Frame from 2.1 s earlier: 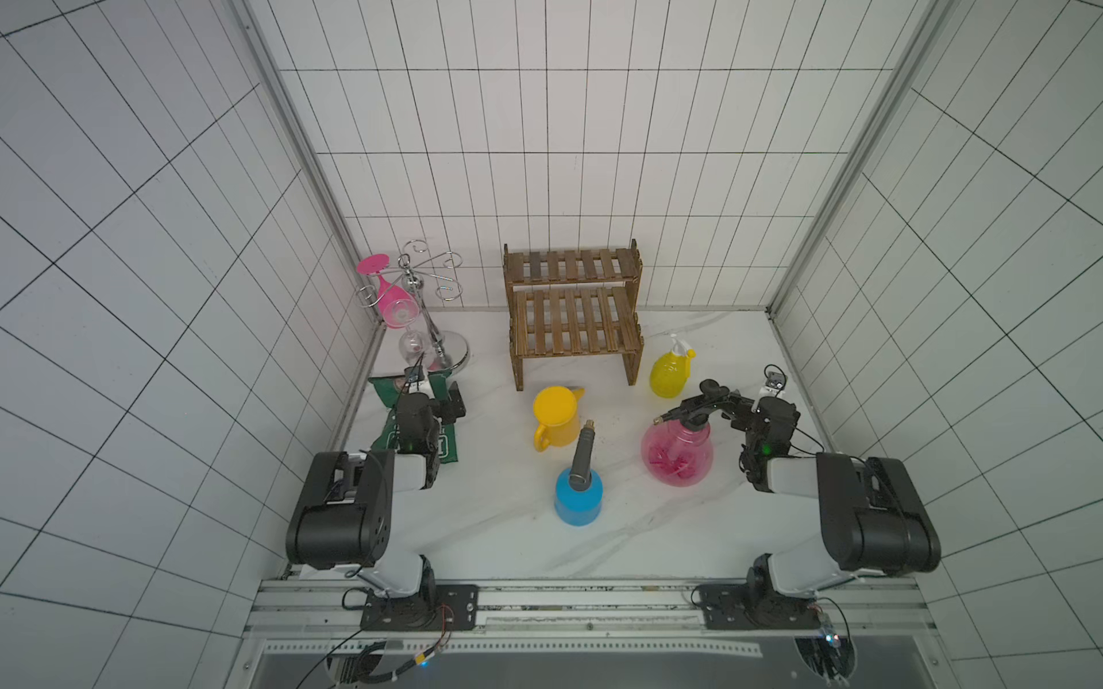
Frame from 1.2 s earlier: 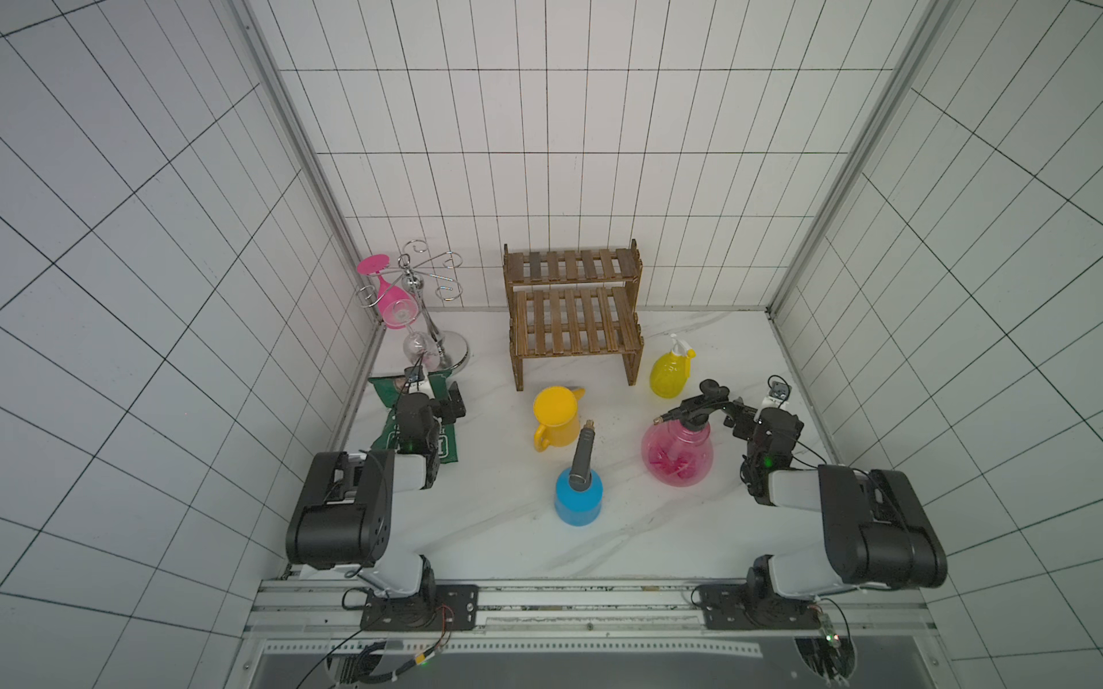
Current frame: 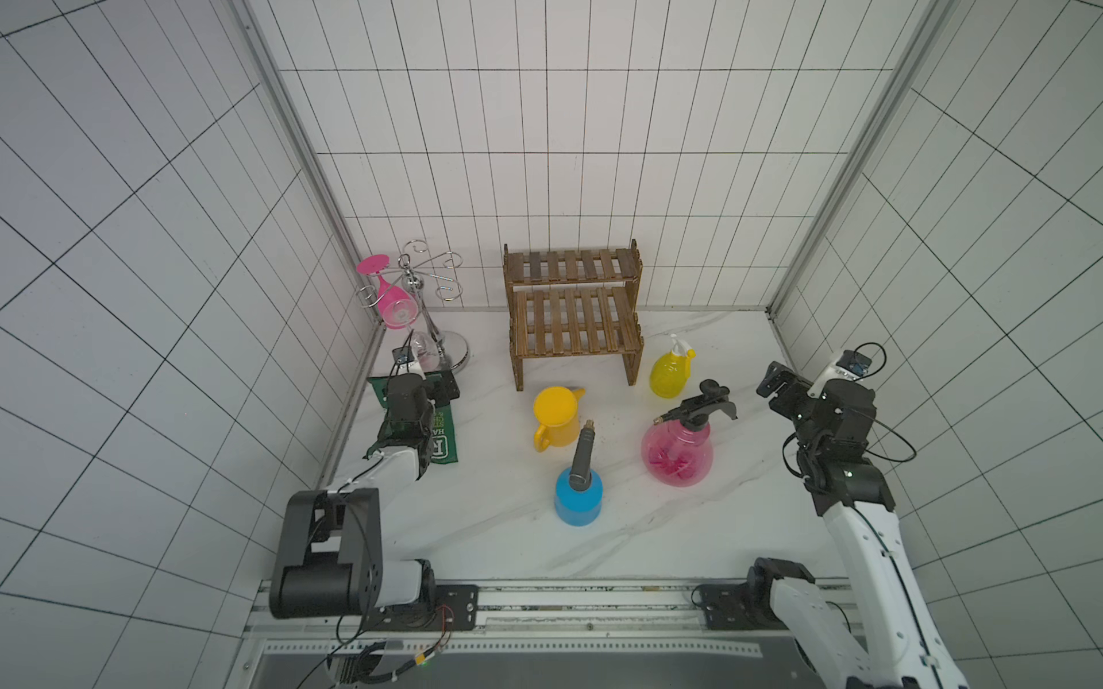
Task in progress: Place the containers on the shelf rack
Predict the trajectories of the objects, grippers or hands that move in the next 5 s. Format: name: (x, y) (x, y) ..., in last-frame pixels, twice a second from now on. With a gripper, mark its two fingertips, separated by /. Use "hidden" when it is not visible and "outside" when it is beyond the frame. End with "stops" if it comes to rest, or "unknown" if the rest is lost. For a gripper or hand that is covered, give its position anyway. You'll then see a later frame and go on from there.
yellow watering can: (557, 415) (557, 415) (557, 415) (557, 415) (557, 415) (557, 415) (557, 415) (554, 408) (548, 392) (540, 373) (524, 341)
robot's left gripper: (405, 377)/(446, 367) (390, 376)/(436, 363) (430, 384)/(463, 367) (489, 413)/(518, 397) (501, 423)/(539, 427) (519, 435)/(547, 442) (532, 442)/(553, 449) (538, 440)/(552, 445) (540, 432)/(547, 435) (518, 398)/(525, 401) (509, 373)/(516, 375)
robot's right gripper: (774, 364)/(818, 388) (759, 335)/(802, 352) (721, 301)/(763, 295) (627, 384)/(643, 336) (603, 430)/(613, 379) (601, 414)/(619, 366) (600, 408)/(621, 363) (601, 407)/(623, 362) (606, 409)/(628, 363) (628, 399)/(662, 358) (643, 396)/(682, 360)

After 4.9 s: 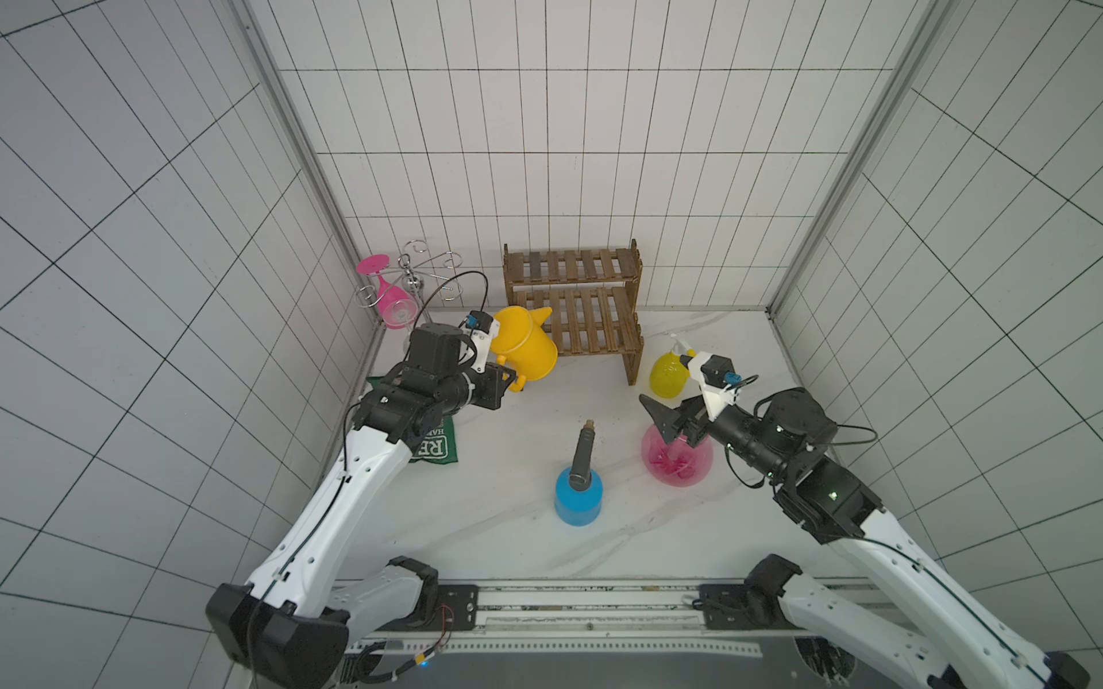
yellow watering can: (524, 344) (527, 315) (550, 296) (576, 303) (595, 307) (607, 308) (612, 308) (615, 319) (613, 330) (612, 334) (559, 299)
robot's left gripper: (507, 374)/(514, 375) (518, 351)/(522, 349) (537, 327)/(536, 323) (569, 343)/(568, 340) (576, 341)/(575, 338) (567, 352)/(570, 330) (485, 348)/(508, 350) (547, 385)/(578, 437) (579, 347)/(595, 385) (594, 344)/(597, 351) (552, 328)/(558, 335)
robot's right gripper: (641, 396)/(679, 359) (659, 363)/(692, 339) (652, 238)/(650, 253) (628, 233)/(625, 260) (613, 257)/(616, 268) (629, 260)/(630, 269) (645, 263)/(645, 273) (643, 289)/(646, 300) (644, 302)/(647, 313) (640, 304)/(643, 316) (647, 276)/(660, 314)

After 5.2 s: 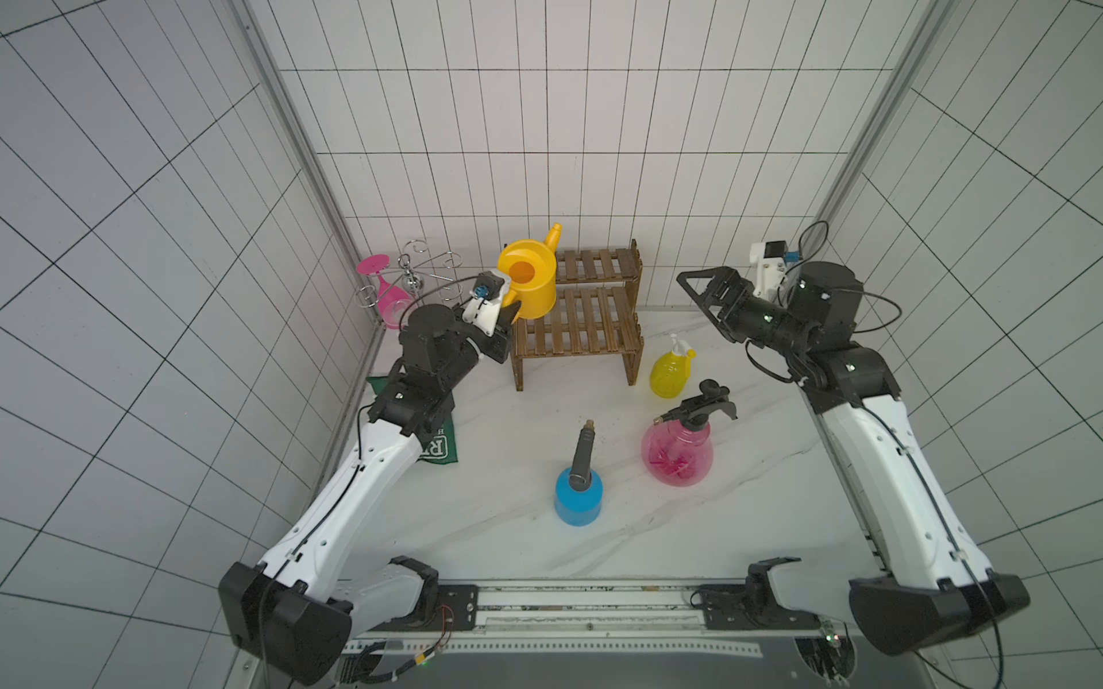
yellow watering can: (527, 277) (525, 246) (531, 226) (534, 231) stops
robot's left gripper: (511, 299)/(518, 304) (516, 234)/(523, 235) (520, 240)/(527, 241) (524, 251)/(531, 252) (508, 248)/(544, 255) (493, 255)/(536, 258) (500, 382)/(532, 380) (475, 413)/(509, 396) (463, 417)/(498, 399) (453, 419)/(489, 402) (451, 418)/(489, 402)
robot's right gripper: (678, 277)/(698, 301) (683, 321)/(712, 326) (686, 319)/(716, 323) (686, 318)/(717, 323) (686, 318)/(717, 323) (676, 326)/(702, 322) (616, 408)/(633, 376) (587, 442)/(626, 435) (580, 442)/(619, 438) (580, 438)/(593, 437) (581, 446)/(598, 442)

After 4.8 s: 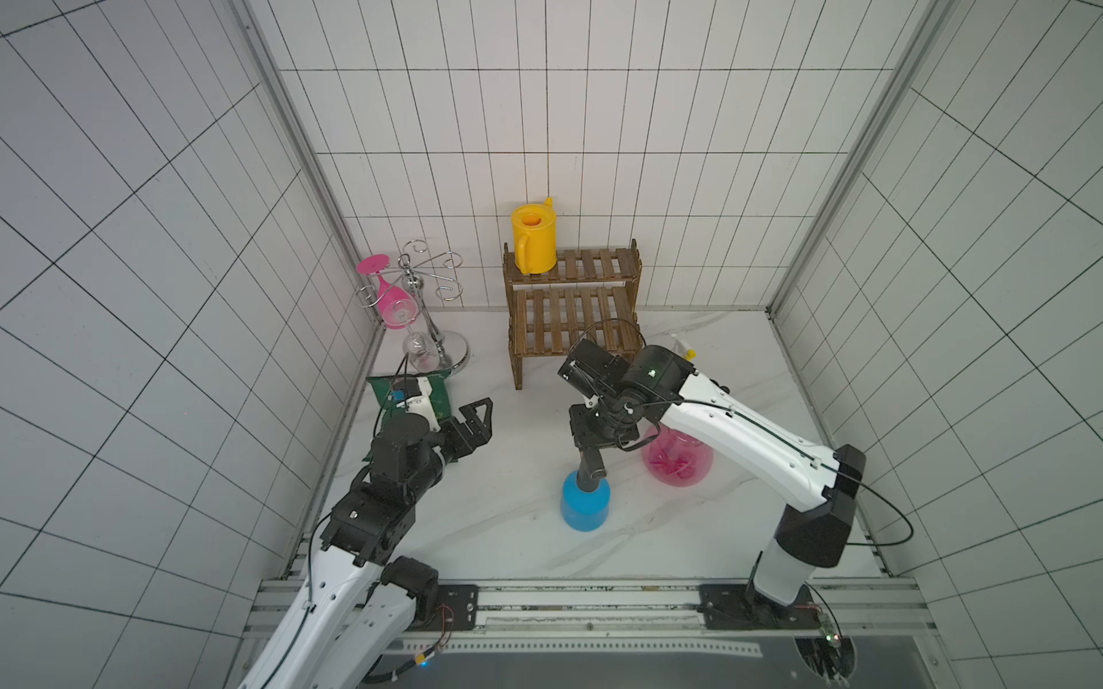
blue spray bottle: (586, 487) (594, 479) (593, 462) (587, 470) (583, 477) (576, 463) (576, 396) (582, 394) (582, 398) (602, 338) (621, 279)
robot's left gripper: (452, 419)/(489, 402) (457, 412)/(496, 403) (511, 416)/(539, 450) (580, 446)/(588, 483) (593, 457)/(594, 467) (576, 437)/(577, 443) (558, 362)/(561, 366) (565, 359)/(567, 363) (567, 363)/(570, 367) (536, 339)/(563, 366) (443, 391)/(487, 390)
robot's right gripper: (577, 442)/(595, 440) (588, 443)/(601, 439) (596, 434)/(602, 423) (601, 457)/(599, 443) (601, 456)/(598, 442) (606, 421)/(615, 373) (628, 359)/(639, 329) (594, 366)/(591, 337) (581, 361)/(579, 347) (587, 351)/(586, 340) (632, 260)/(643, 256)

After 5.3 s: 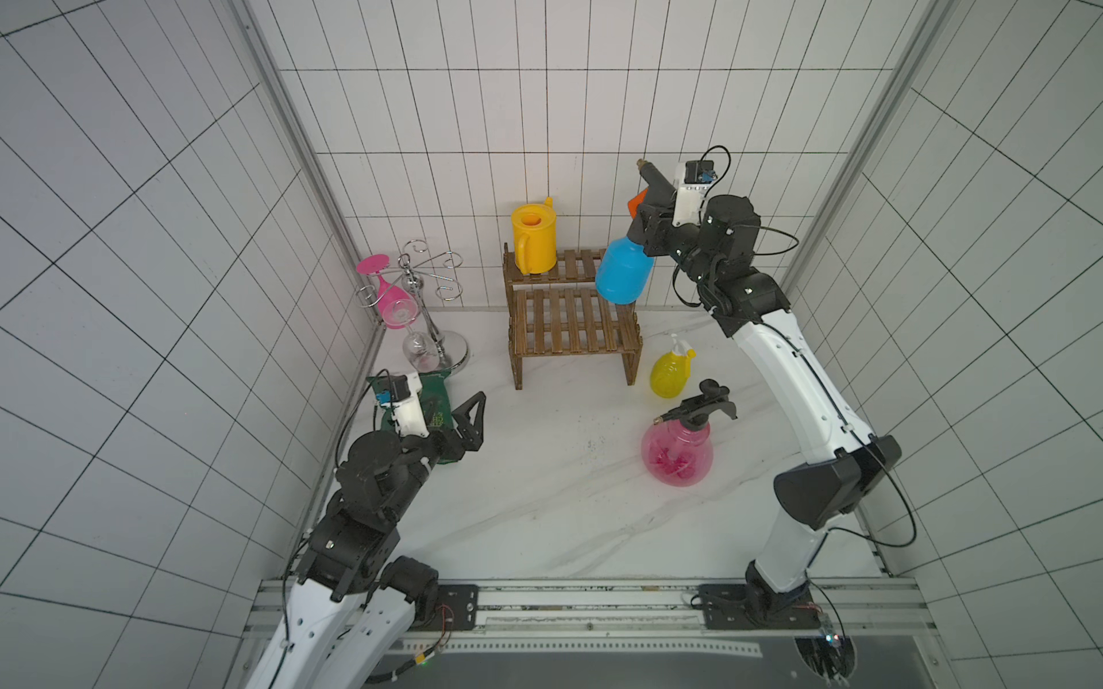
blue spray bottle: (632, 243) (625, 236) (607, 250) (604, 252) (597, 273) (624, 280) (640, 275) (659, 277) (674, 284) stops
robot's left gripper: (437, 397)/(482, 395) (438, 396)/(483, 396) (438, 395)/(485, 397) (440, 393)/(487, 396) (456, 381)/(500, 391) (474, 359)/(508, 357) (532, 399)/(543, 375) (559, 379)/(561, 351) (571, 355)/(569, 336) stops
robot's right gripper: (641, 206)/(656, 205) (628, 198)/(643, 197) (597, 213)/(611, 208) (597, 227)/(609, 220) (592, 224)/(601, 215) (632, 255)/(641, 246) (649, 240)/(659, 236) (677, 252)/(687, 246) (695, 256)/(706, 249) stops

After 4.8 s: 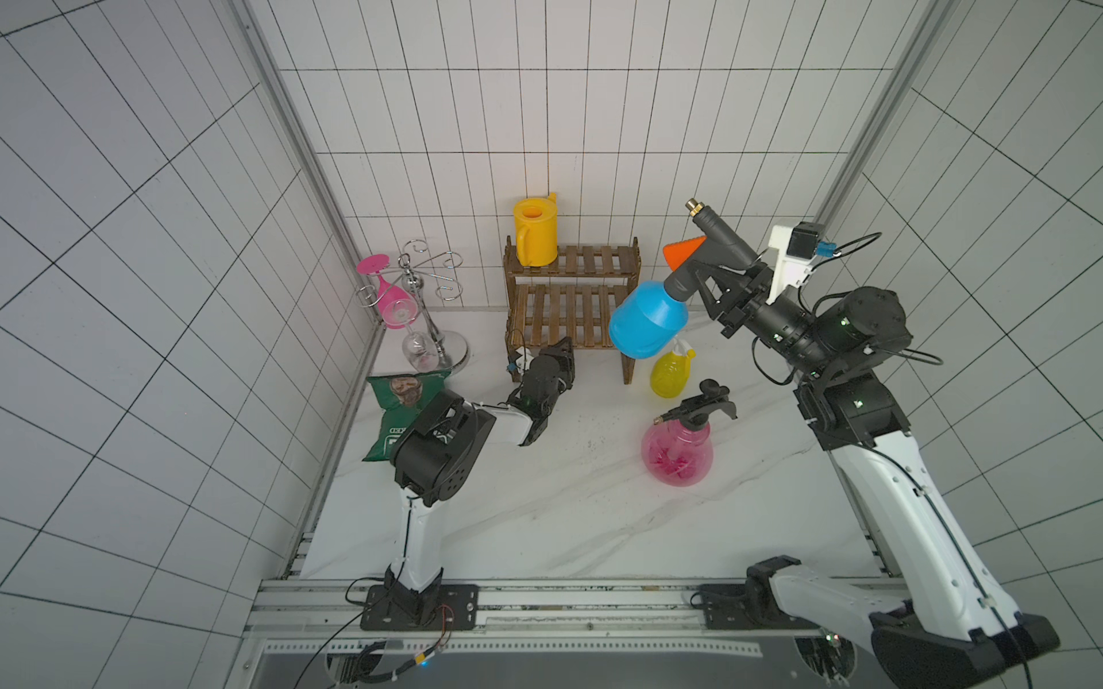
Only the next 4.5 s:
yellow watering can: (536, 231) (536, 238) (536, 249) (539, 257) stops
blue spray bottle: (676, 286) (674, 292) (673, 294) (668, 284) (661, 268) (647, 251) (630, 247) stops
wooden shelf rack: (572, 305) (570, 312) (571, 325) (572, 337) stops
robot's left gripper: (571, 346)/(570, 340) (568, 354)/(567, 349) (566, 370)/(566, 365) (565, 380)/(565, 375) (565, 389)/(564, 378) (560, 400)/(560, 380) (487, 393)/(512, 385) (469, 404)/(508, 404) stops
robot's right gripper: (693, 261)/(704, 253) (689, 266)/(700, 259) (686, 269)/(698, 262) (680, 255)/(692, 248) (672, 237)/(685, 230) (656, 216)/(669, 209) (622, 217)/(635, 209) (615, 215)/(628, 208) (614, 218)/(627, 212) (609, 225)/(638, 212)

